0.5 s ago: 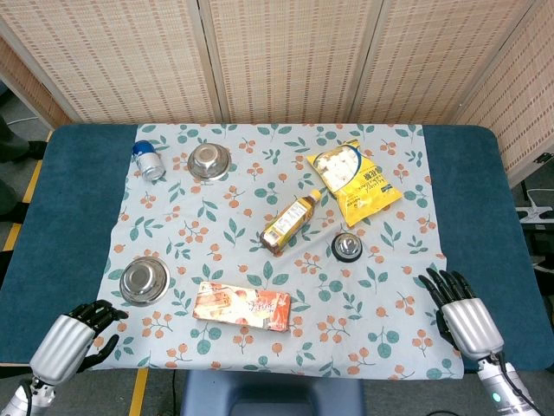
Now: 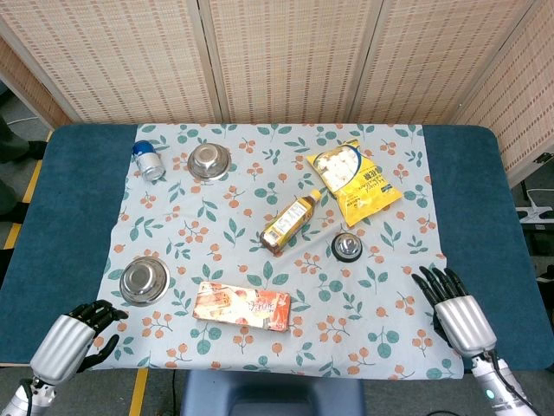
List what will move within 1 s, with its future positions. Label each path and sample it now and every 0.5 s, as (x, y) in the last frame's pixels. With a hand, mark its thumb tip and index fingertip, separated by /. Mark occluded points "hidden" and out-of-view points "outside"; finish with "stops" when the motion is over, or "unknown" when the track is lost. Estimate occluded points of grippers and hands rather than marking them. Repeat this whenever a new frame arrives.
right hand: (435, 313)/(413, 276) (394, 281)/(370, 248) (357, 264)/(335, 237)

